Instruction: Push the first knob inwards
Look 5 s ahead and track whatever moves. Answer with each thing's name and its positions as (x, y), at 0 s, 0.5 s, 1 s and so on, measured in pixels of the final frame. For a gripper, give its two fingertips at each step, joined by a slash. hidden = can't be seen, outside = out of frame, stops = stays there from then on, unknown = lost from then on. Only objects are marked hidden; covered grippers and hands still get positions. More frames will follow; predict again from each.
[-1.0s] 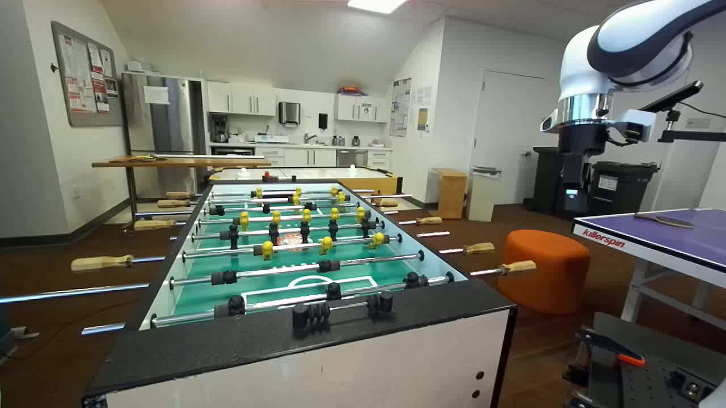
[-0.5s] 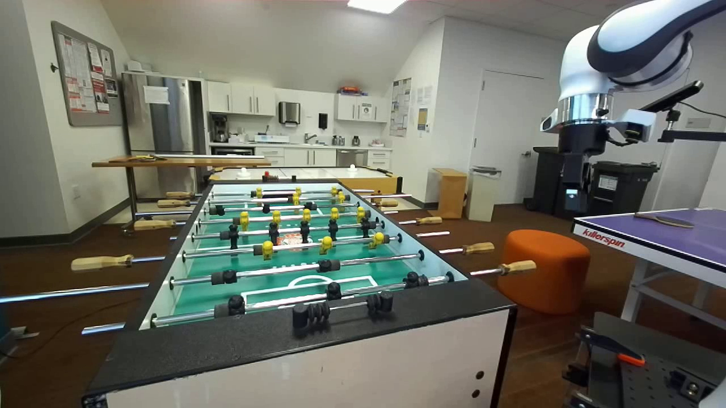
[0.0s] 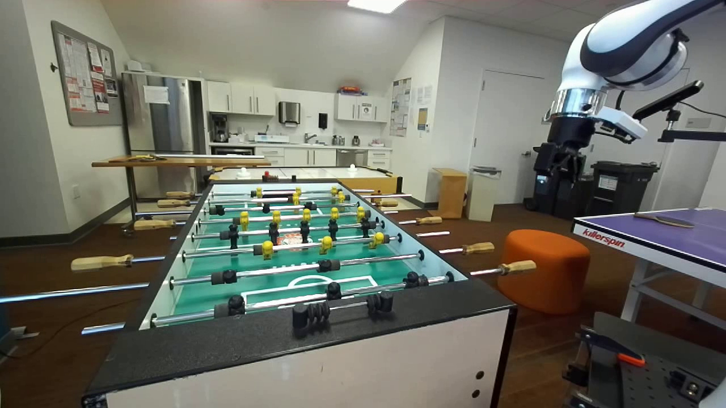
gripper: (560, 199)/(541, 195) (547, 208)/(519, 204) (546, 212)/(517, 209) (553, 226)/(519, 220) (561, 250)/(526, 239) (561, 251)/(527, 240) (559, 254)/(529, 241) (547, 263)/(521, 250) (539, 268)/(515, 256) (537, 274)/(515, 263) (529, 273)/(518, 267)

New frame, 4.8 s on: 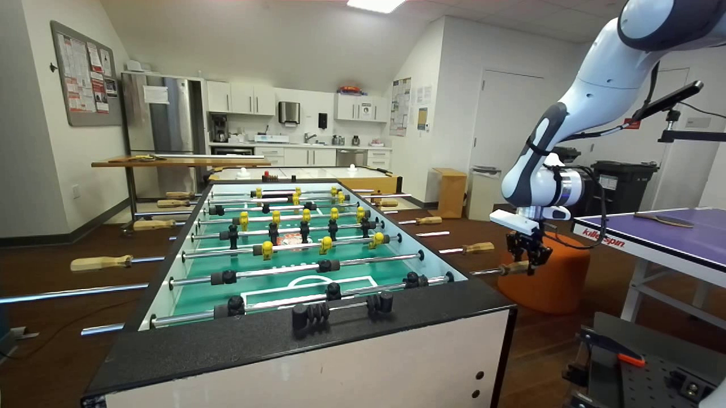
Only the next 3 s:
wooden foosball rod handle: (517, 267) (516, 268) (512, 269) (499, 270) (494, 270) stops
gripper: (532, 274)/(518, 267) (529, 273)/(518, 267) (524, 273)/(513, 268) (511, 275)/(500, 269) (502, 277)/(492, 271) (499, 272)/(485, 264) (510, 251)/(481, 239)

